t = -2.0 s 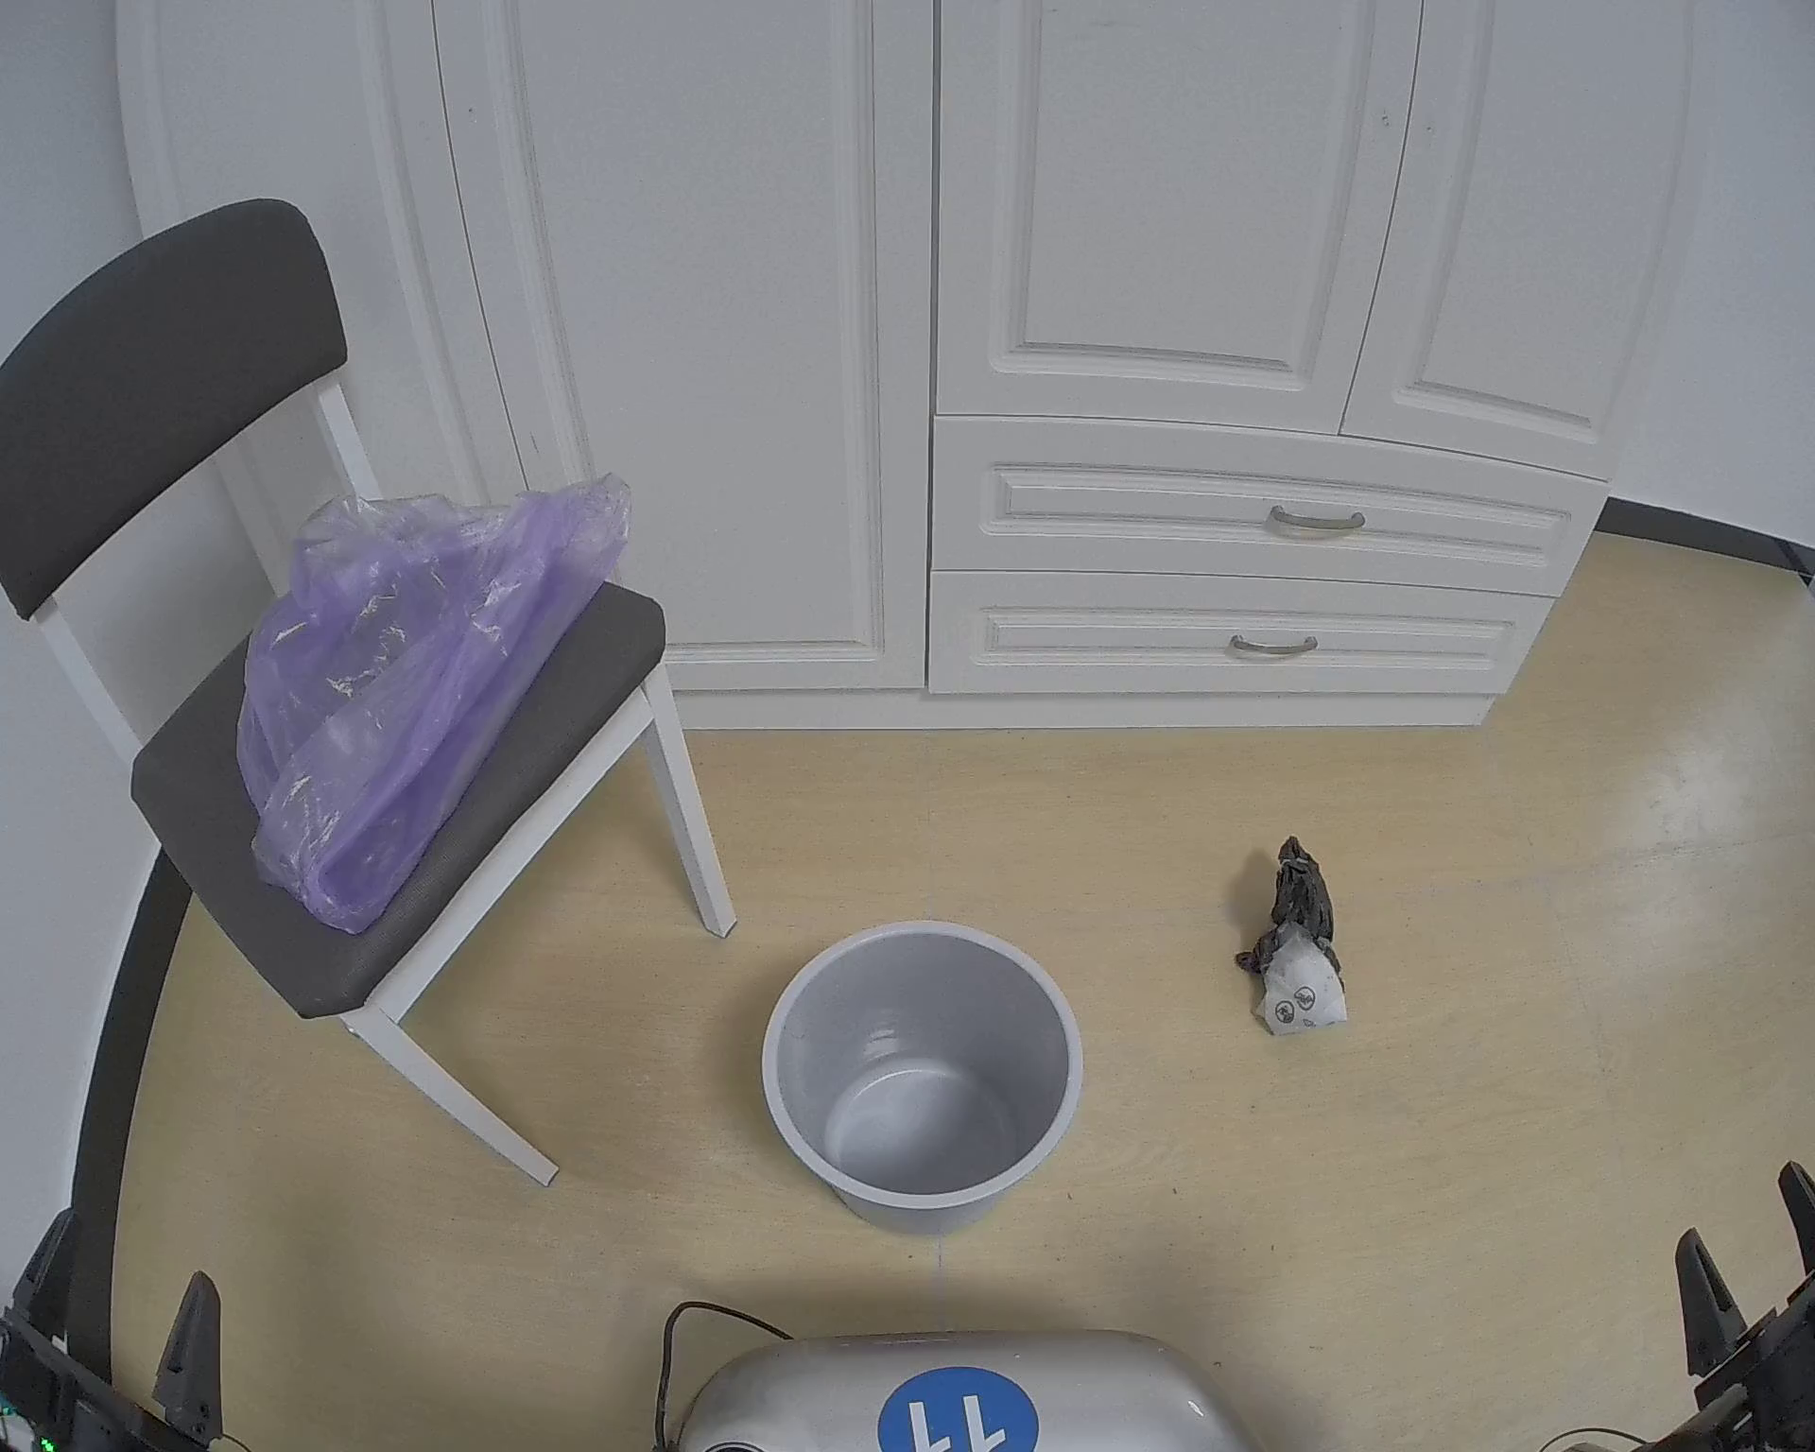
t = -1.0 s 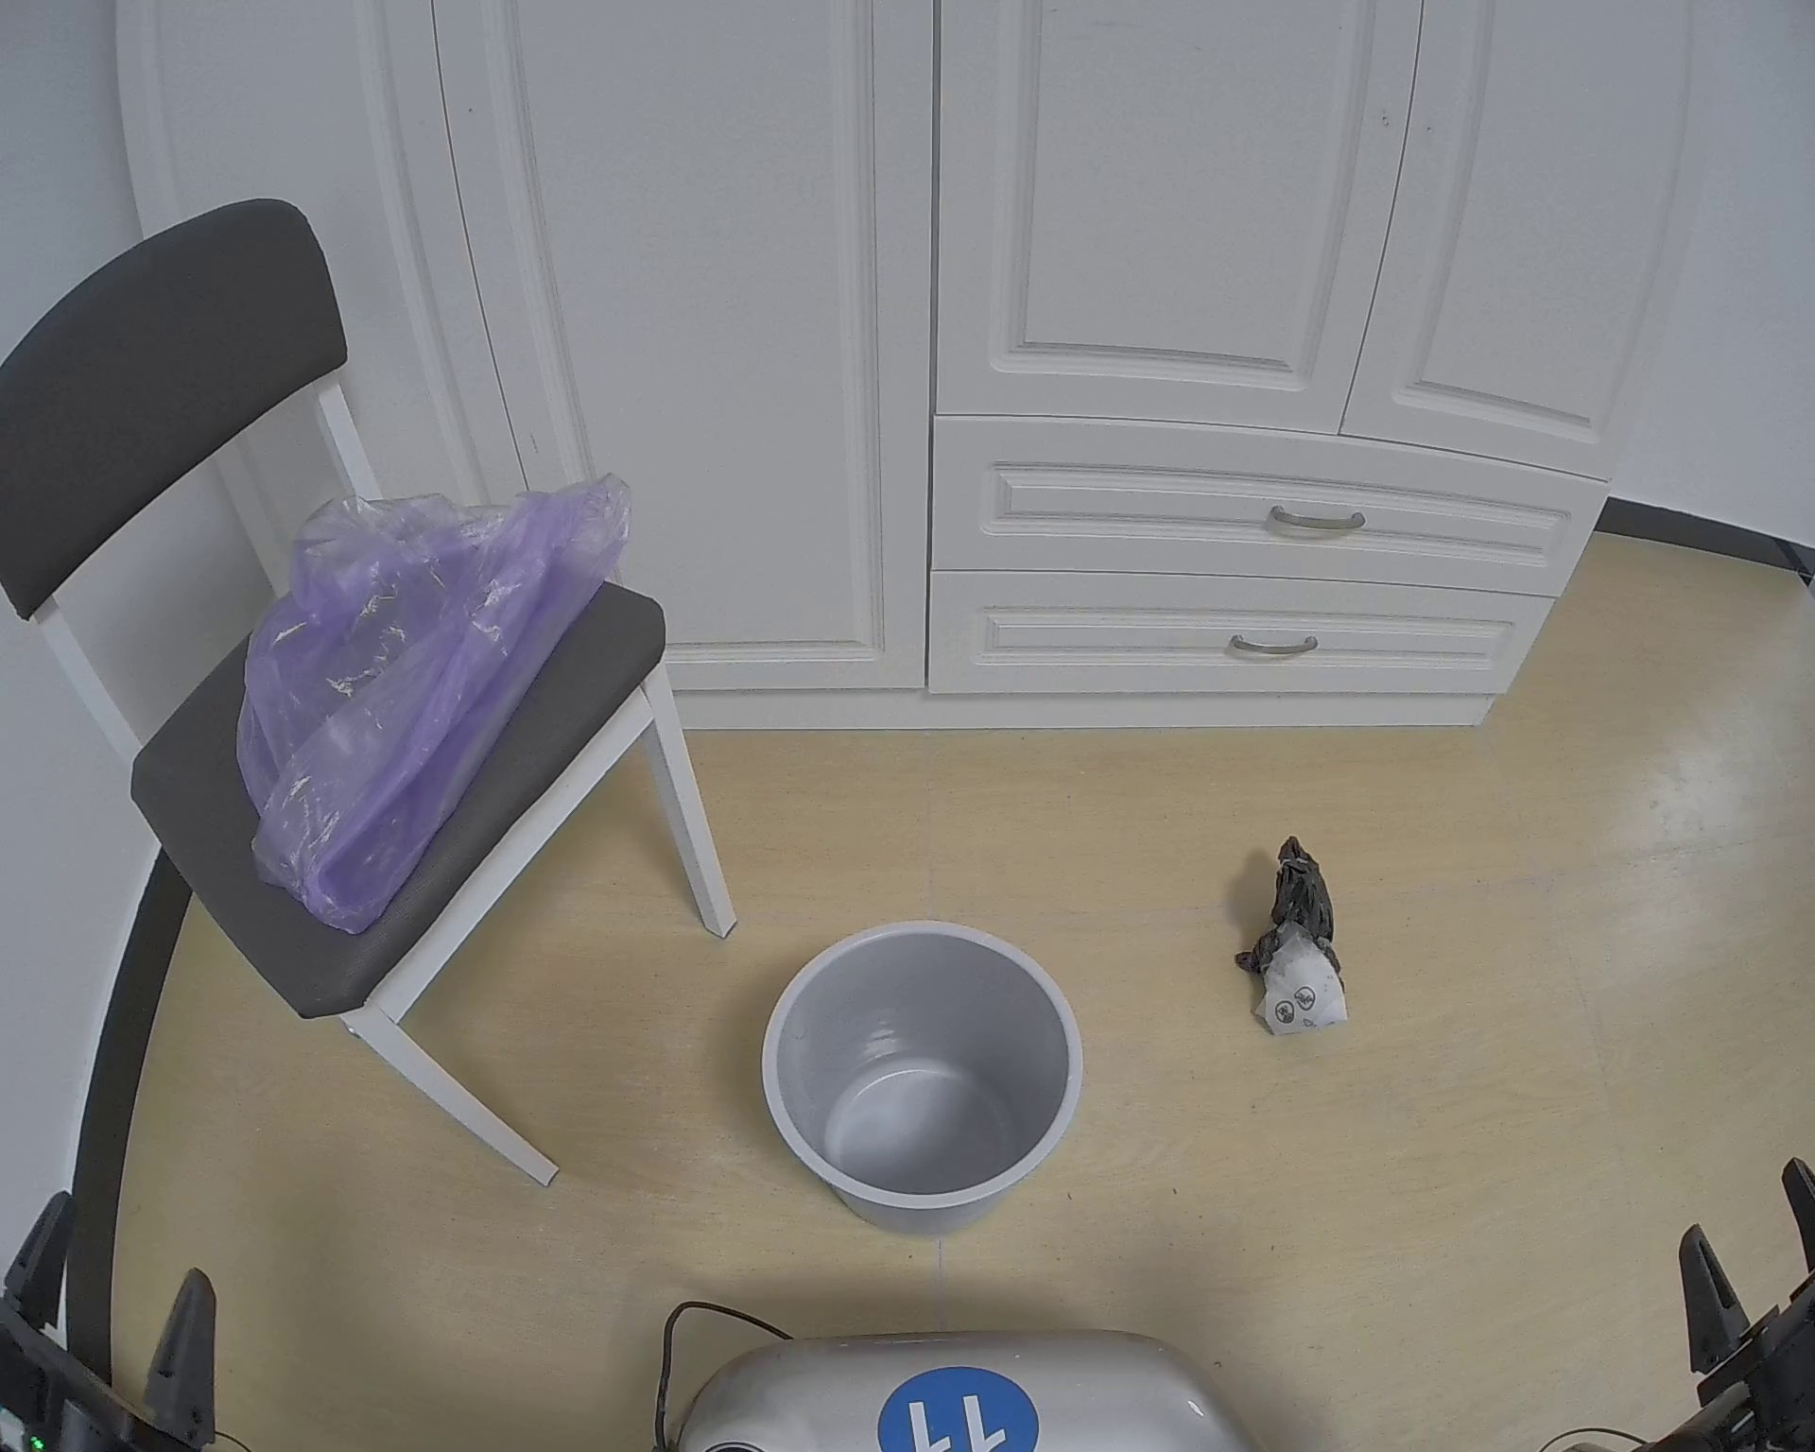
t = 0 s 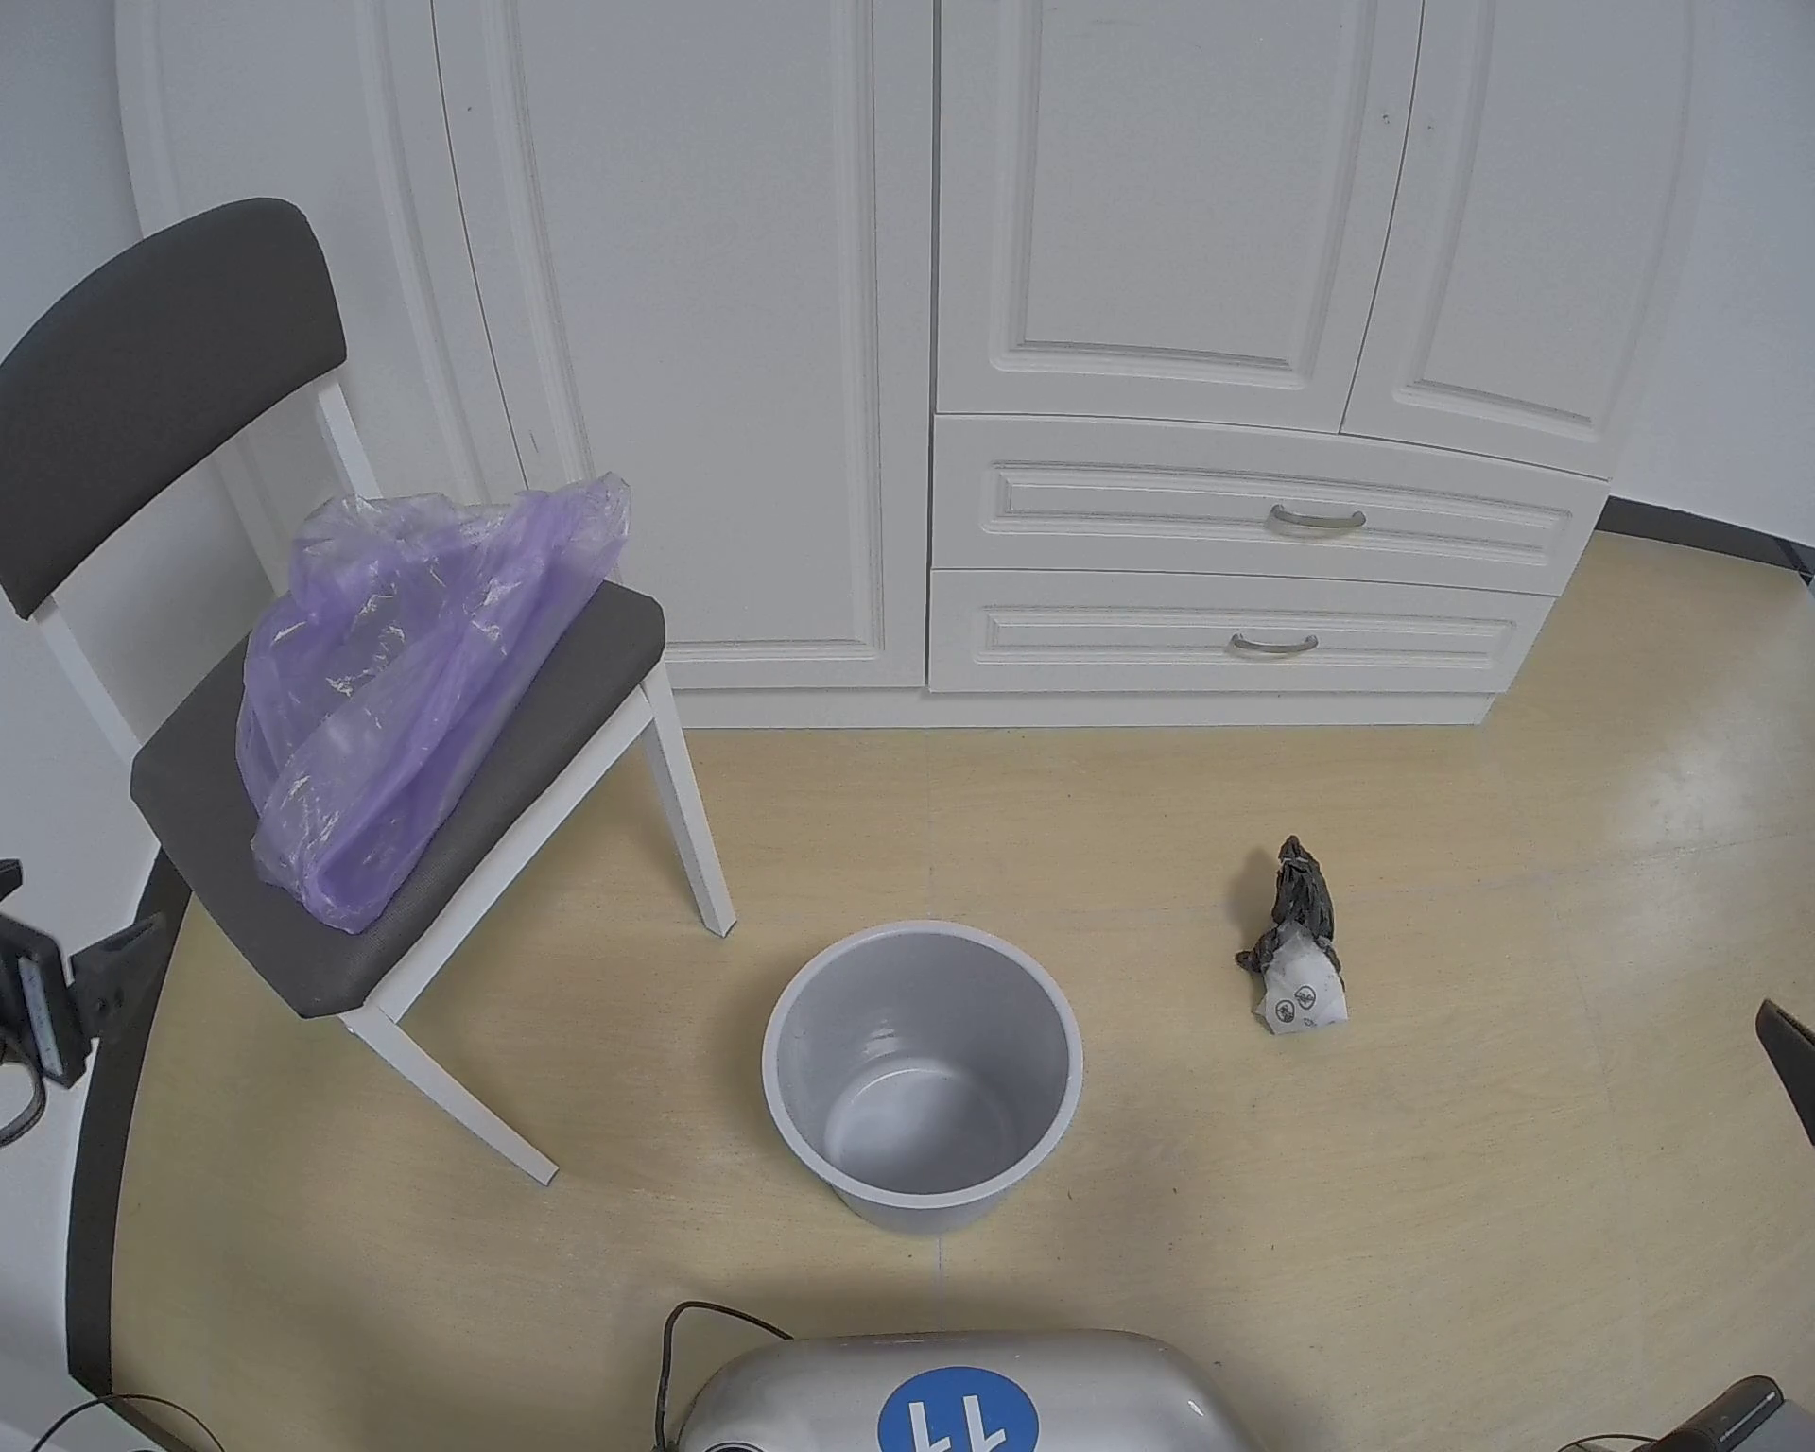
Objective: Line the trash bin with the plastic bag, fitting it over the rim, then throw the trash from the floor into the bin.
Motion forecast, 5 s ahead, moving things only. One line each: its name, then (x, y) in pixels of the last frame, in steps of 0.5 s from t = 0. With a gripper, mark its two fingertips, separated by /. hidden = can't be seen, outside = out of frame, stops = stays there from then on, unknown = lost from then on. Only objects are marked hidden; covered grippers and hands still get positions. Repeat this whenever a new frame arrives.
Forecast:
purple plastic bag: (414, 681) (414, 681) (414, 681) (414, 681) (410, 676) (395, 658) (372, 631) (339, 621) (343, 651) (387, 648) (431, 644)
robot's left gripper: (18, 876)/(156, 927) (182, 836)/(333, 917) (235, 799)/(376, 860) (228, 815)/(364, 842) (203, 884)/(339, 874) (124, 874)/(252, 852) (51, 771)/(180, 749) (89, 750)/(99, 747) (100, 737)/(107, 735) (217, 613)/(225, 609) (285, 541)/(293, 537)
robot's right gripper: (1761, 1013)/outside (1715, 945)/(1801, 914) (1686, 955)/(1775, 921) (1685, 929)/(1770, 894) (1685, 941)/(1765, 898) (1692, 939)/(1770, 895) (1698, 927)/(1768, 886) (1678, 967)/(1751, 922) (1657, 977)/(1735, 930) (1643, 984)/(1721, 933) (1540, 861)/(1617, 799)

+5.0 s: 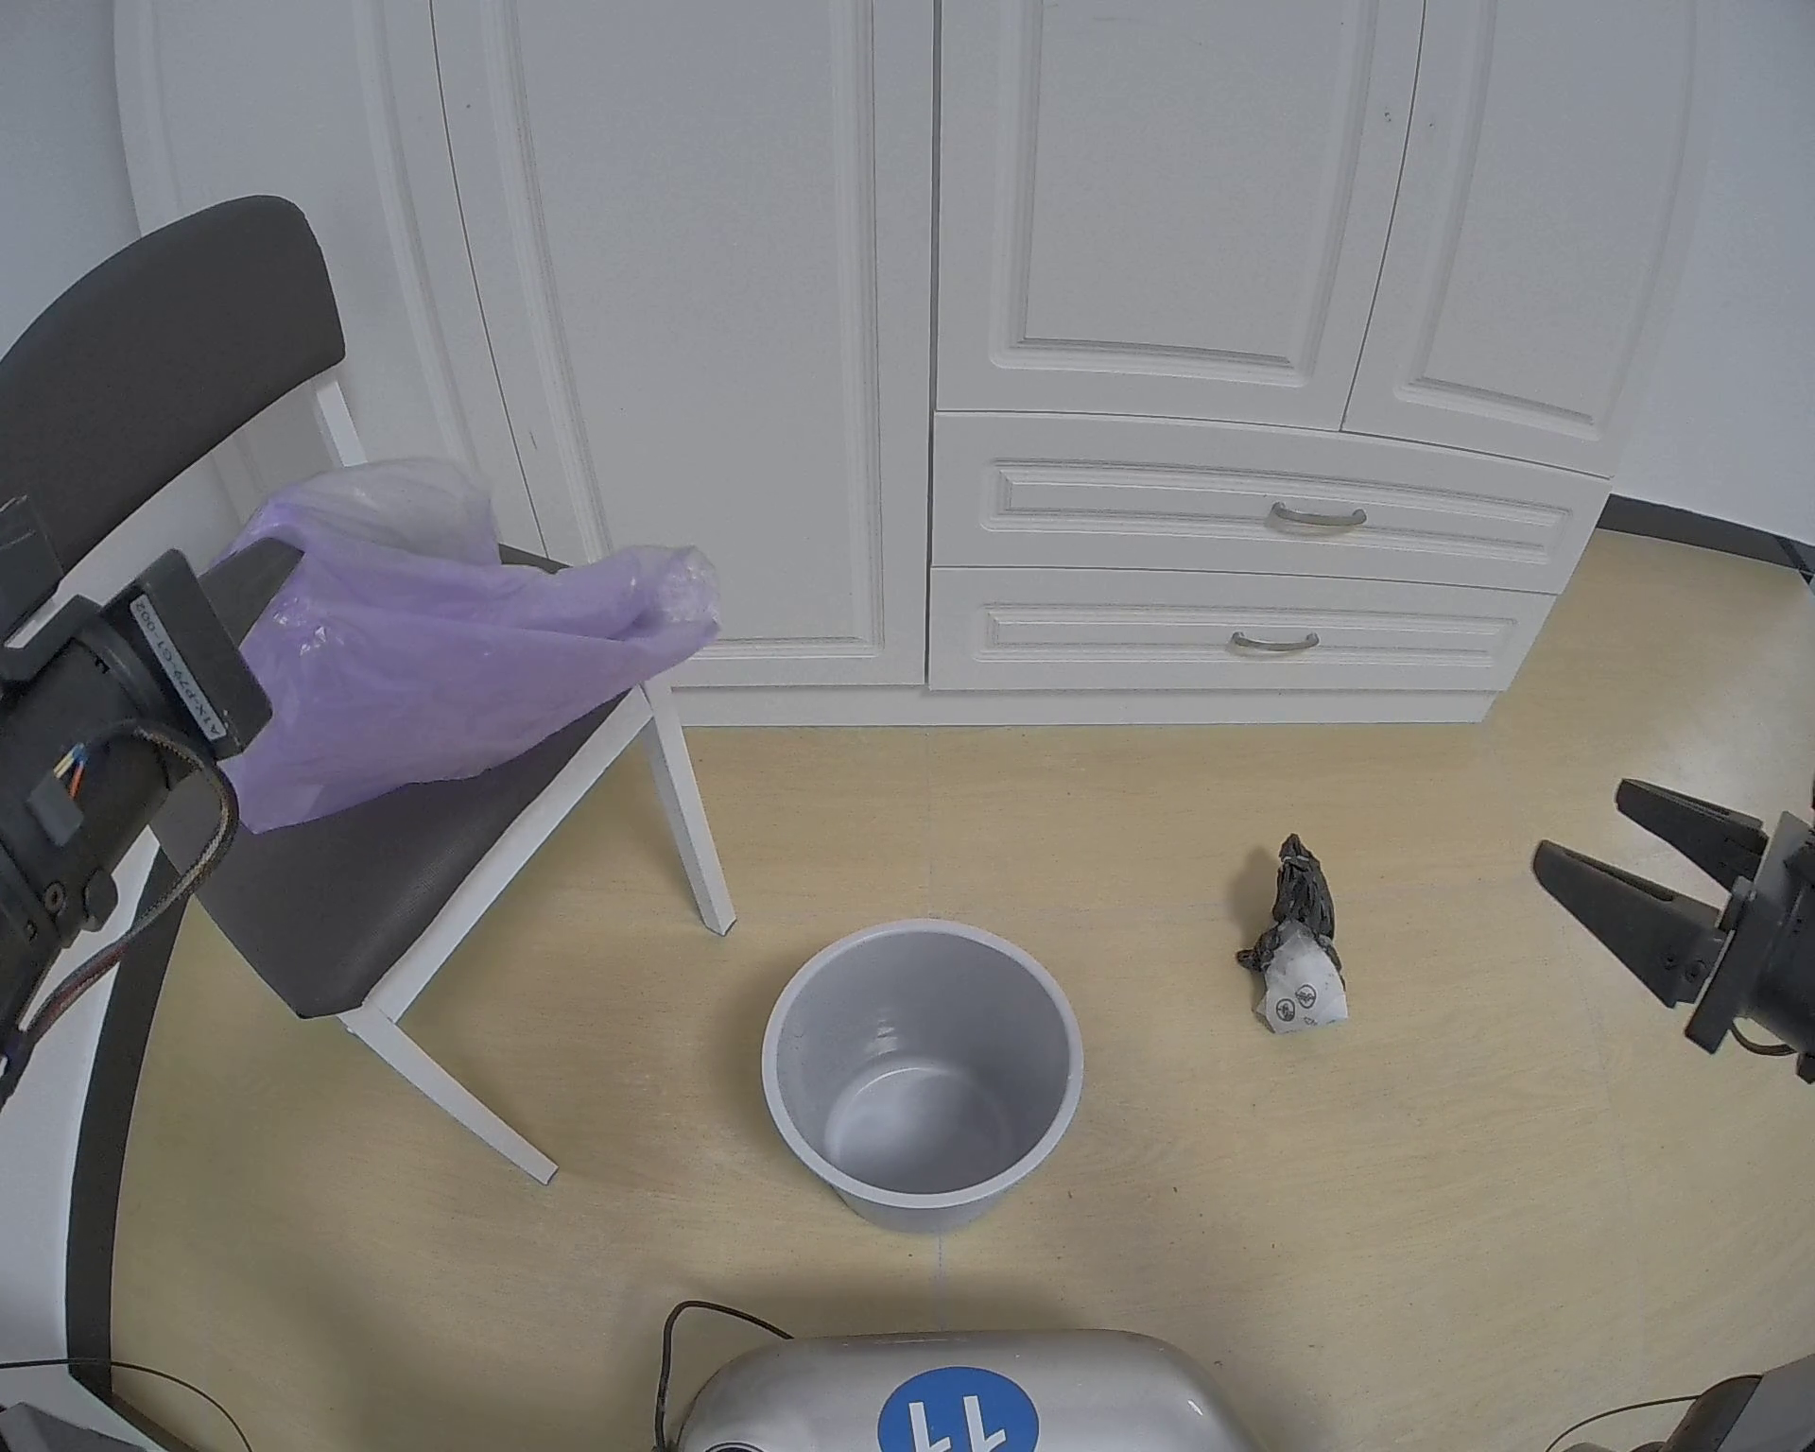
purple plastic bag: (431, 644) (576, 742) (661, 846) (614, 864) (549, 820) (495, 775) (479, 754) (472, 743) (465, 733) (459, 723) (667, 848)
robot's left gripper: (285, 541)/(293, 537) (274, 563)/(278, 560) (253, 549)/(256, 546) (259, 509)/(261, 505) (240, 484)/(242, 479) (183, 409)/(184, 402) (179, 404)/(179, 398) (137, 340)/(136, 332) (140, 339)/(139, 331) (145, 353)/(144, 345) (270, 493)/(272, 488)
robot's right gripper: (1540, 861)/(1617, 799) (1341, 882)/(1458, 849) (1228, 1028)/(1367, 976) (1131, 1196)/(1276, 1105) (985, 1189)/(1138, 1121) (928, 1126)/(1081, 1091) (865, 1070)/(1013, 1055) (807, 1088)/(949, 1079) (788, 1059)/(929, 1065) (805, 1065)/(938, 1070) (985, 963)/(992, 962)

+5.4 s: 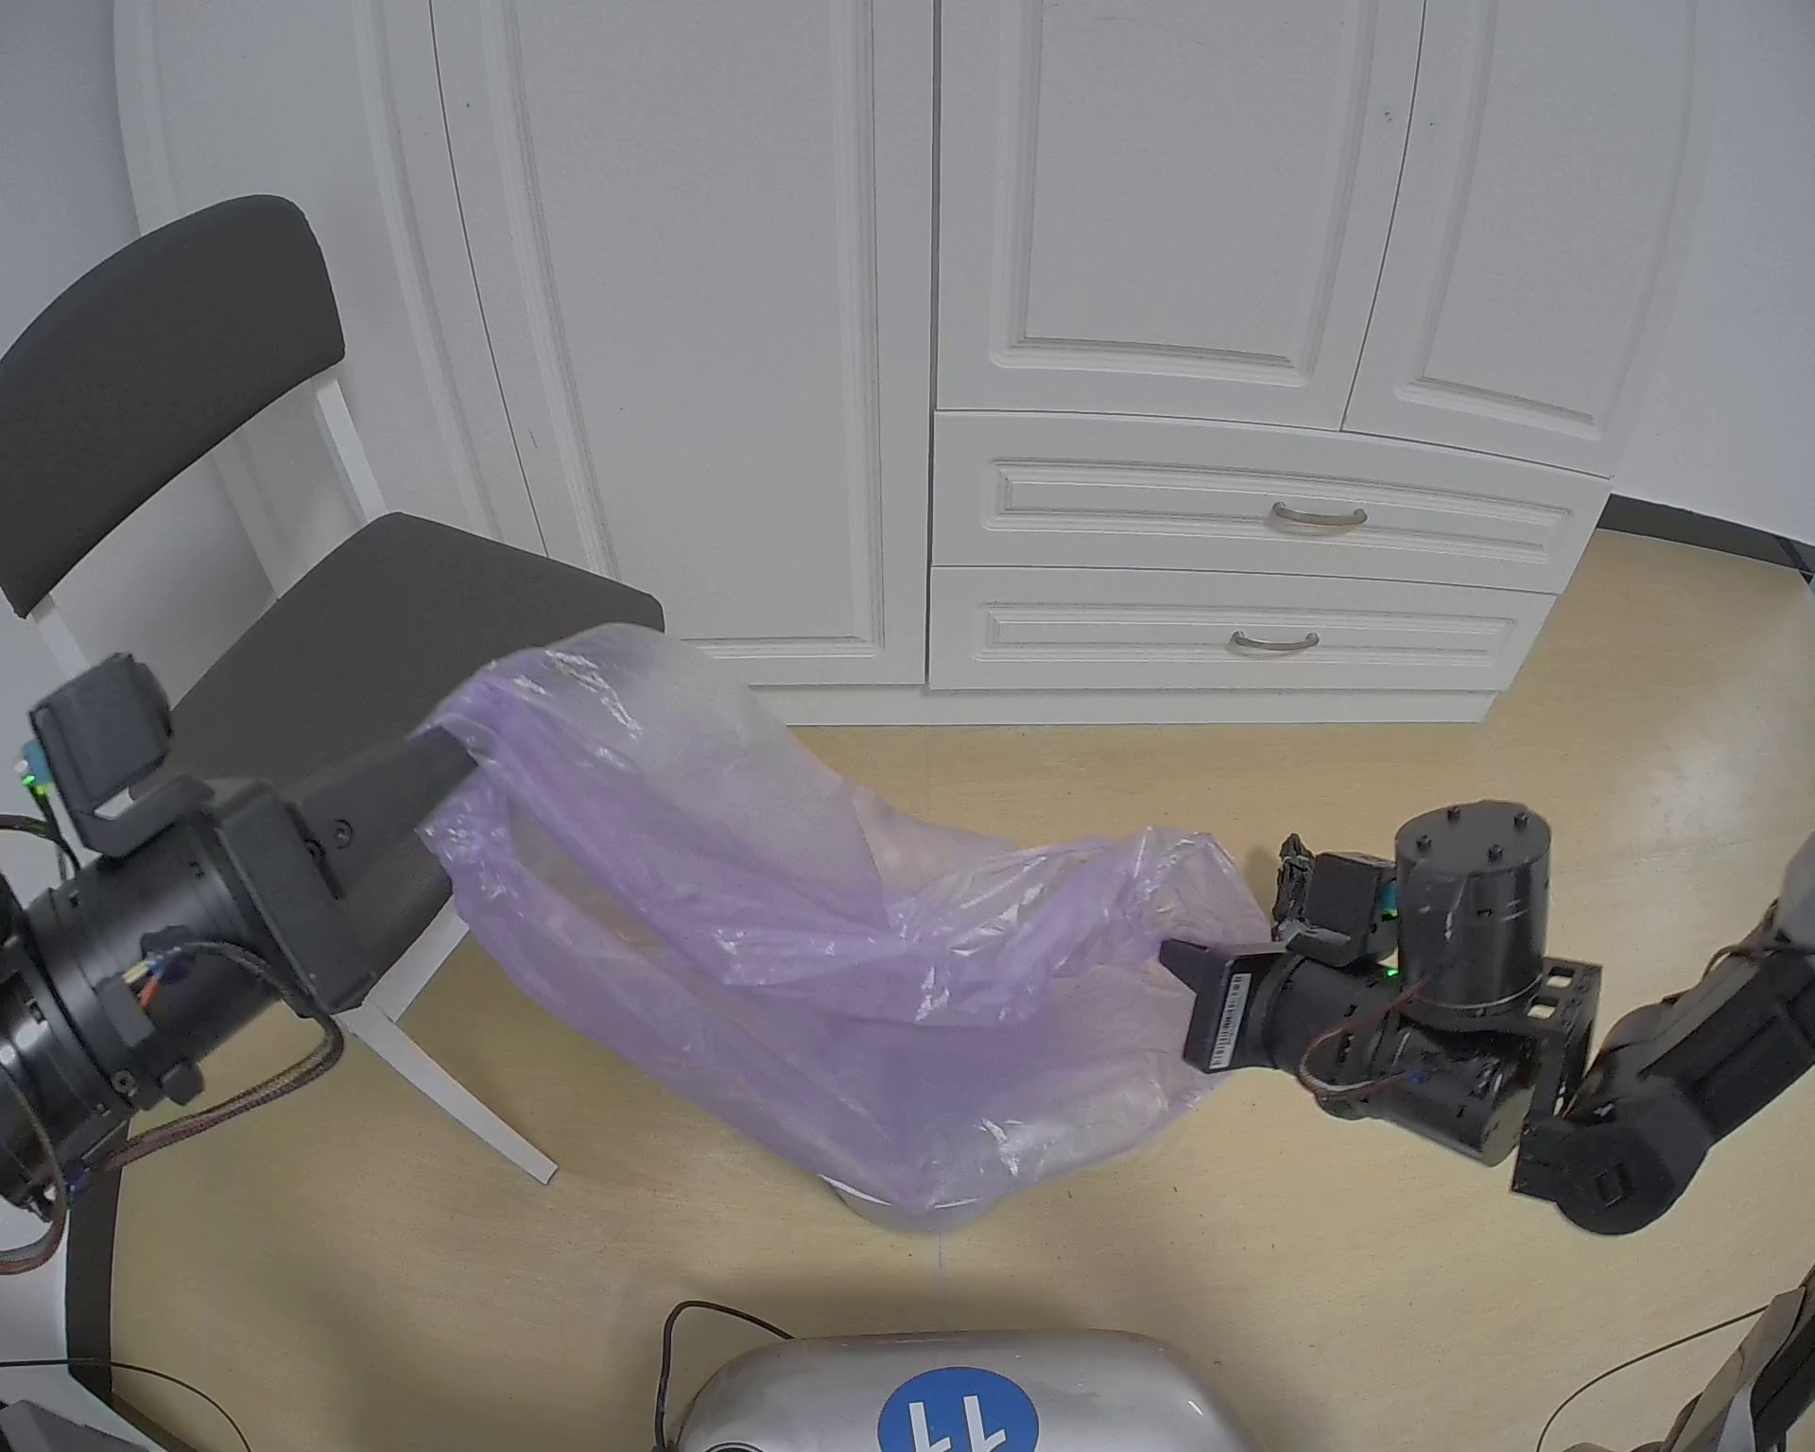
purple plastic bag: (834, 947) (906, 959) (978, 970) (997, 984) (976, 998) (959, 1037) (938, 1082) (932, 1100) stops
robot's left gripper: (478, 731)/(485, 729) (587, 896)/(595, 896) (585, 928)/(592, 927) (584, 942)/(592, 941) (635, 907)/(642, 906) (832, 896)/(839, 895) (875, 927)/(883, 925) (872, 933)/(878, 931) (852, 947)/(857, 945) (865, 947)/(870, 945) (865, 977)/(870, 975)
robot's right gripper: (1171, 952)/(1178, 951) (1335, 929)/(1341, 928) (1372, 945)/(1379, 943) (1403, 981)/(1409, 979) (1318, 953)/(1325, 950) (1138, 963)/(1145, 960) (1035, 1030)/(1042, 1028) (1064, 1037)/(1071, 1036) (1079, 1045)/(1085, 1044) (1134, 995)/(1140, 995) (1124, 1000)/(1130, 1000)

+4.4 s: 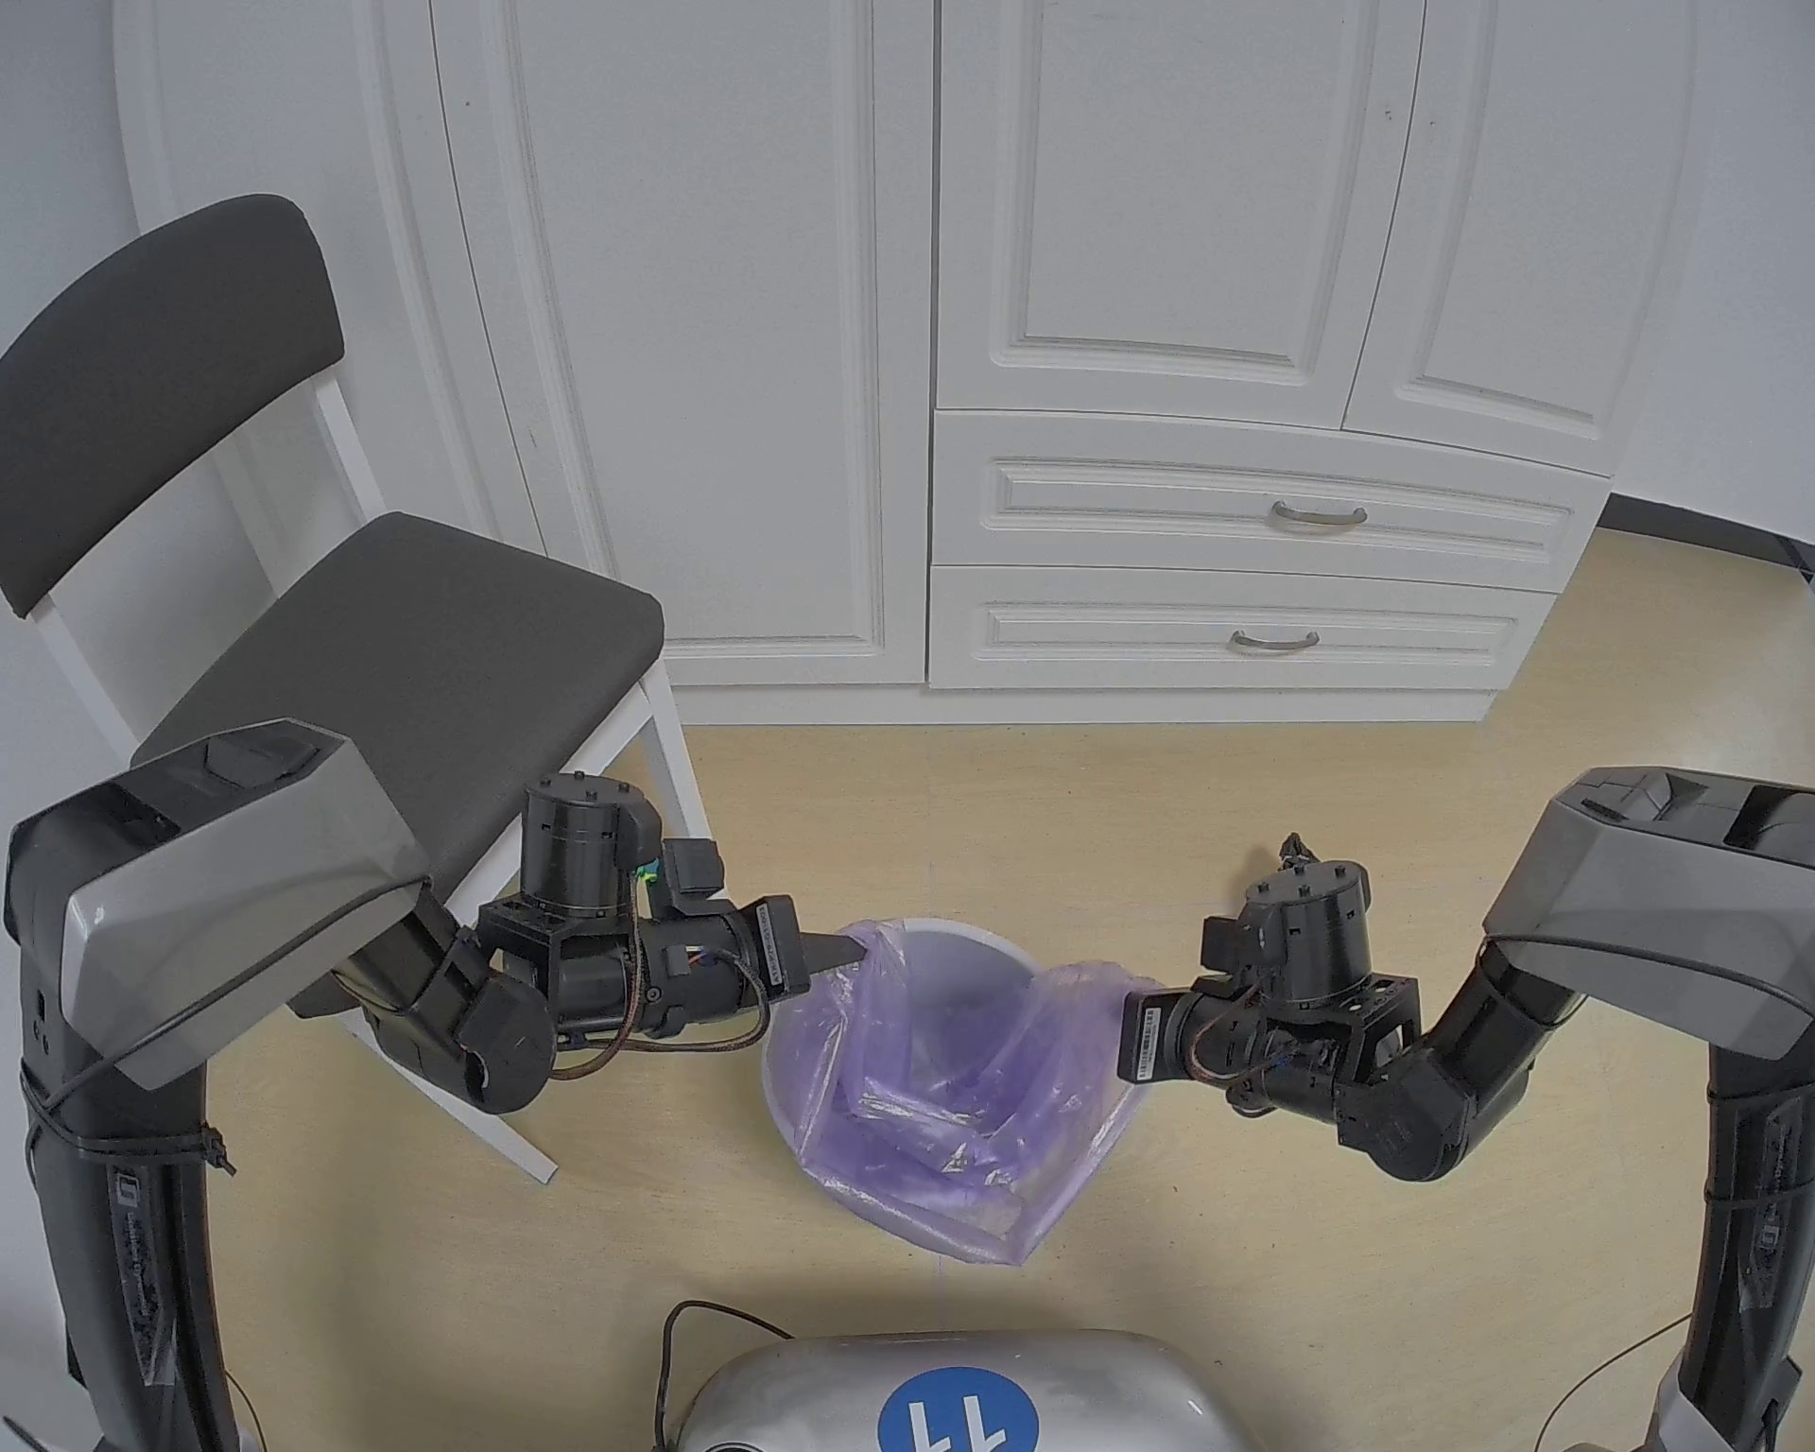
robot's left gripper: (859, 948)/(863, 946) (870, 965)/(874, 964) (813, 968)/(818, 965) (766, 990)/(771, 989) (675, 1005)/(681, 1007) (647, 1061)/(653, 1064) (653, 1083)/(659, 1085) (608, 1067)/(613, 1070) (643, 1070)/(649, 1073) (664, 1049)/(670, 1052) (649, 1039)/(655, 1042)
robot's right gripper: (1116, 1007)/(1122, 1007) (1138, 996)/(1144, 995) (1069, 1021)/(1075, 1022) (1127, 1042)/(1133, 1041) (1208, 1087)/(1214, 1085) (1231, 1127)/(1236, 1124) (1218, 1171)/(1223, 1168) (1257, 1160)/(1261, 1156) (1233, 1163)/(1237, 1159) (1202, 1172)/(1225, 1154) (1173, 1233)/(1264, 1154)

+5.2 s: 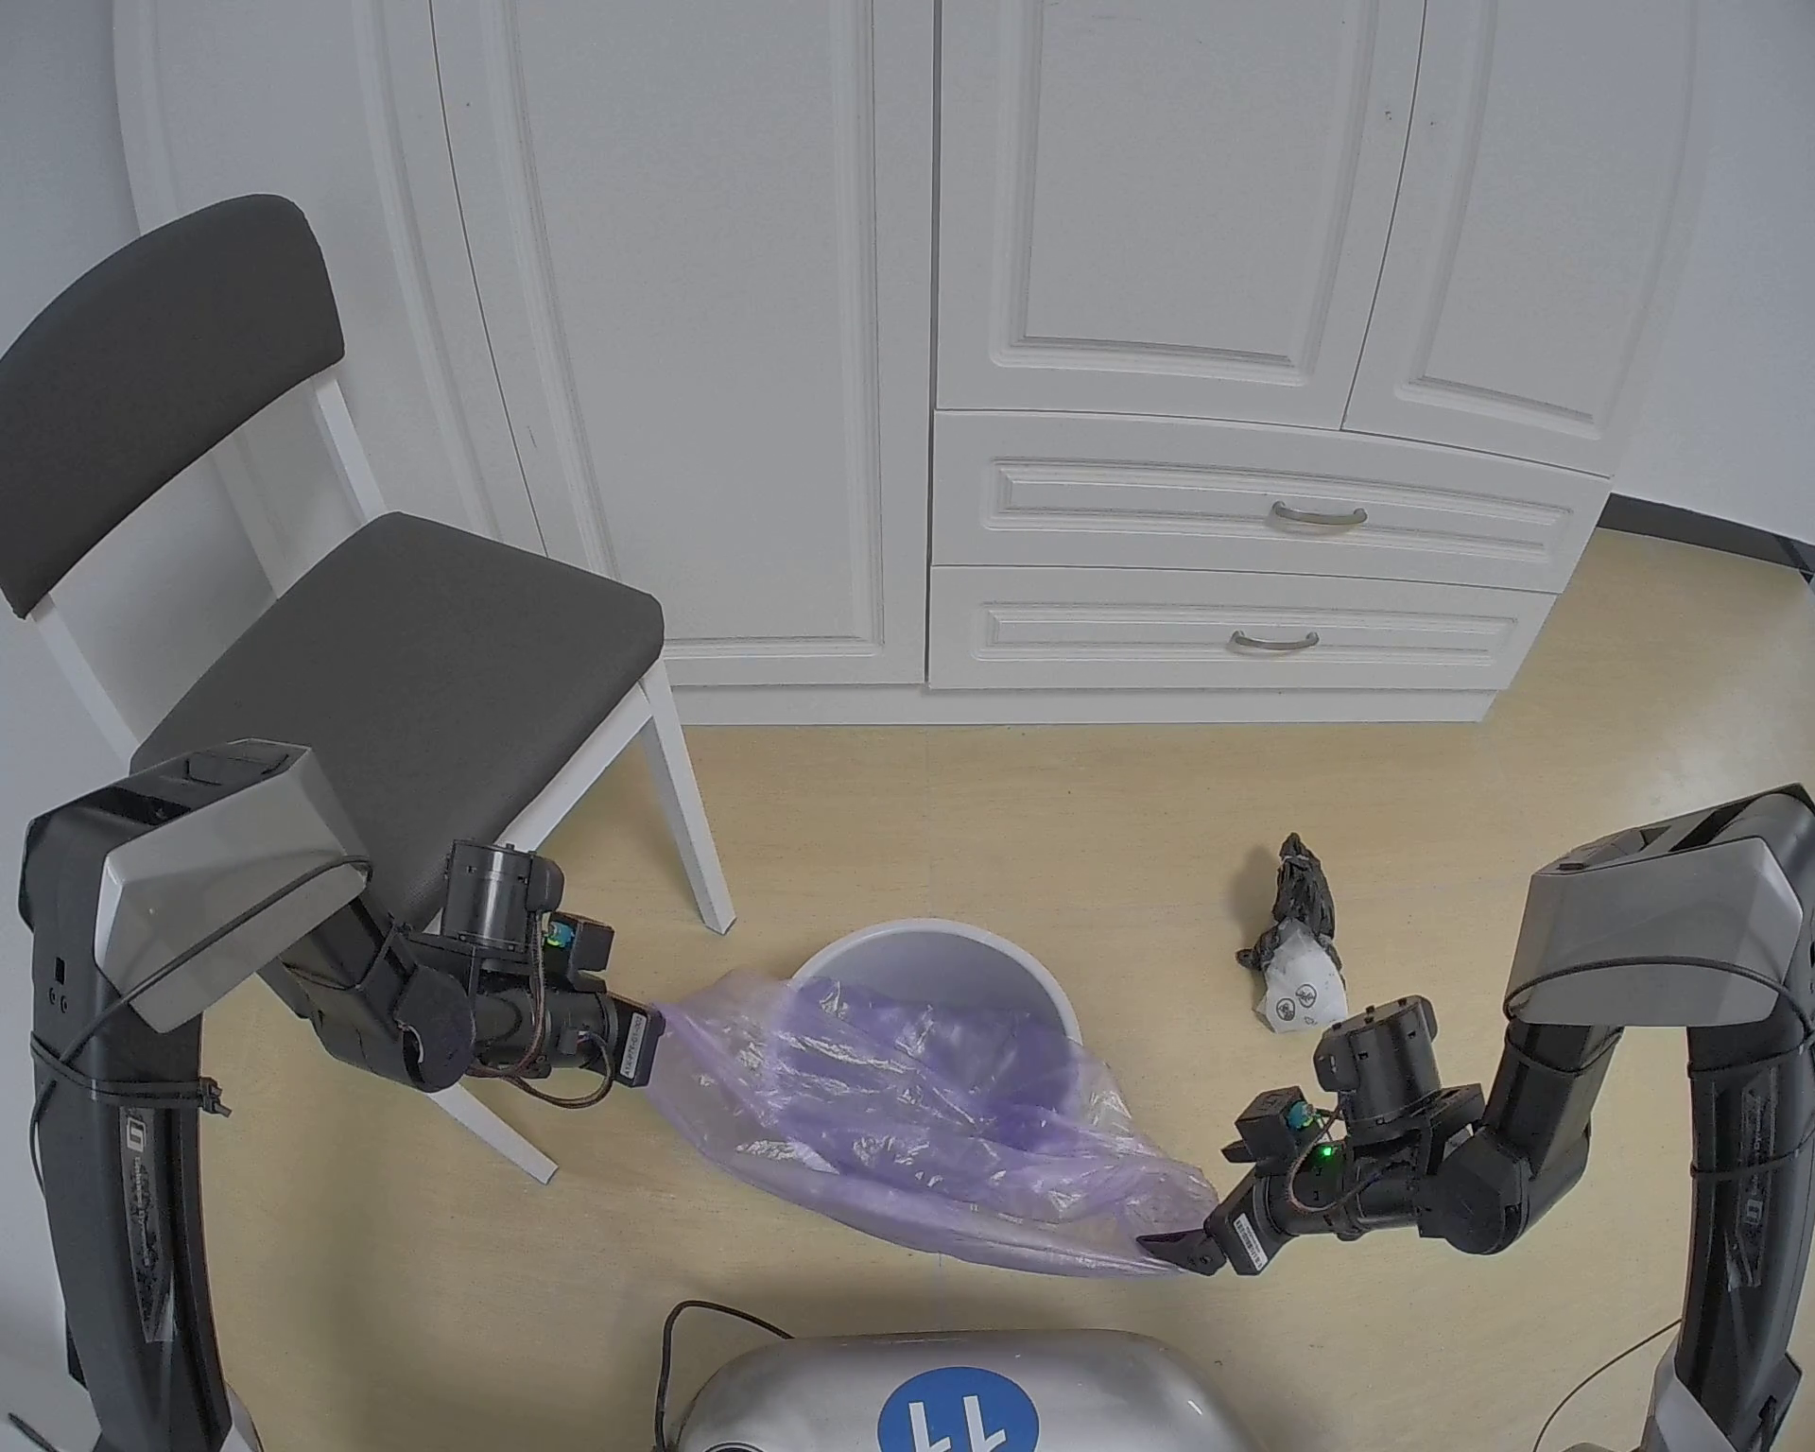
purple plastic bag: (925, 1126) (942, 1123) (933, 1132) (930, 1132) (925, 1123) (925, 1123) (925, 1123) (922, 1123) (919, 1118) (923, 1098) (928, 1074)
robot's left gripper: (655, 1021)/(660, 1023) (656, 1028)/(661, 1030) (645, 1029)/(651, 1031) (665, 998)/(670, 1000) (679, 961)/(685, 962) (683, 959)/(689, 960) (679, 958)/(685, 959) (681, 965)/(686, 966) (682, 961)/(688, 962) (689, 981)/(694, 982) (659, 985)/(760, 1005)
robot's right gripper: (1148, 1243)/(1229, 1157) (1178, 1237)/(1221, 1145) (1208, 1213)/(1247, 1122) (1132, 1110)/(1239, 1036) (904, 995)/(1033, 916) (911, 1095)/(1018, 1001) (925, 1137)/(1014, 1034) (959, 1172)/(1029, 1067) (983, 1105)/(992, 1094) (1008, 1006)/(1012, 1001) (1018, 951)/(1022, 946)

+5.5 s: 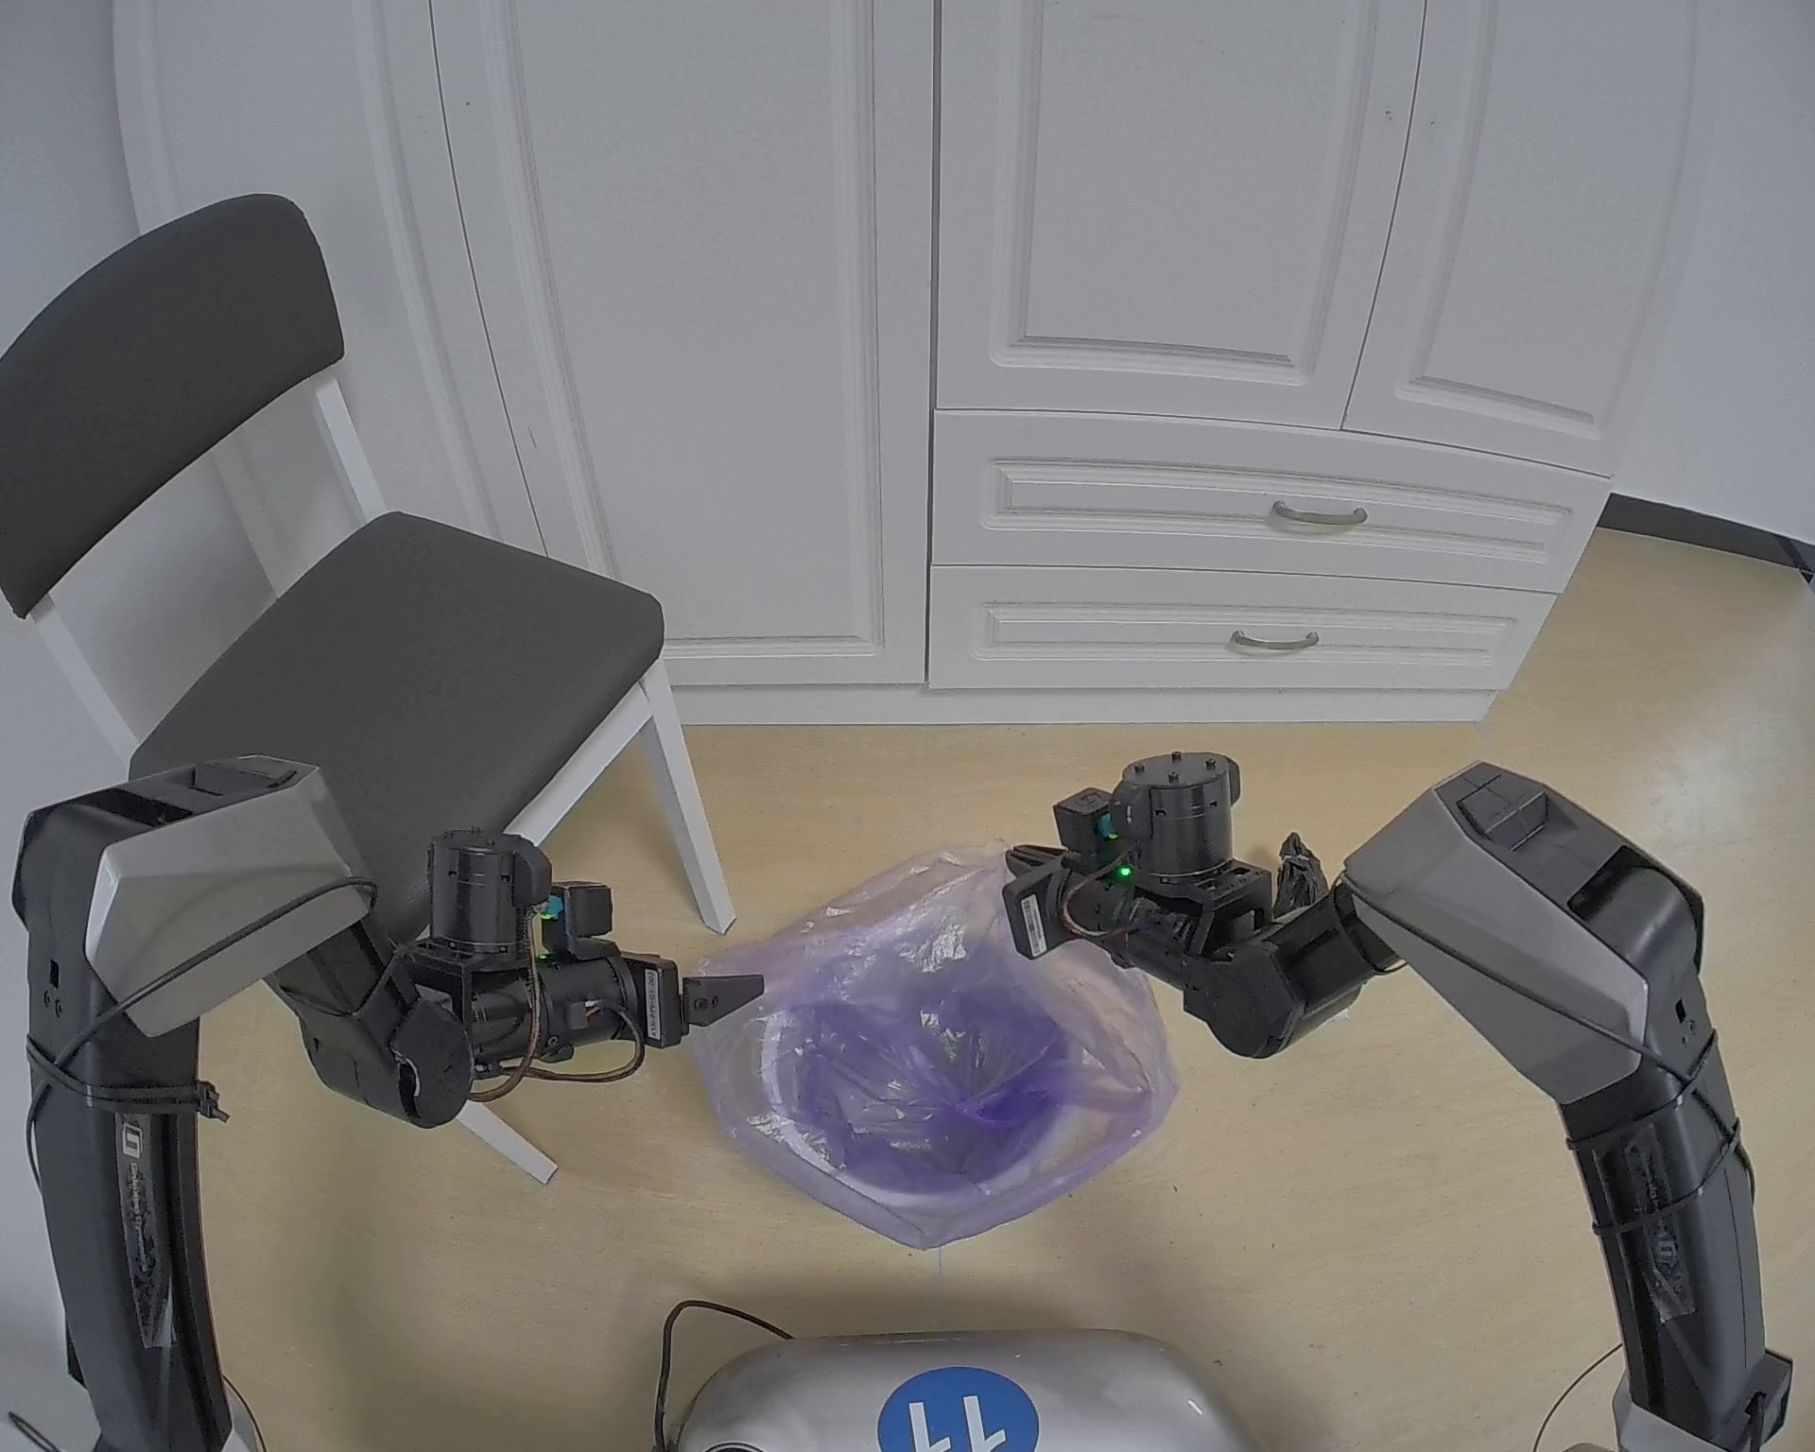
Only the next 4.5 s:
robot's left gripper: (659, 962)/(758, 980) (659, 942)/(758, 962) (660, 945)/(759, 964) (663, 950)/(763, 970) (653, 972)/(756, 987) (626, 949)/(738, 956) (644, 949)/(758, 950) (619, 957)/(729, 951) (606, 943)/(714, 931) (623, 911)/(737, 895)
robot's right gripper: (1014, 858)/(1019, 856) (985, 800)/(1013, 793) (975, 807)/(1092, 778) (1033, 918)/(1162, 868) (1094, 960)/(1220, 910) (1126, 970)/(1242, 941) (1111, 1005)/(1219, 996) (1125, 998)/(1231, 1010) (1162, 952)/(1268, 968) (1112, 916)/(1233, 918)

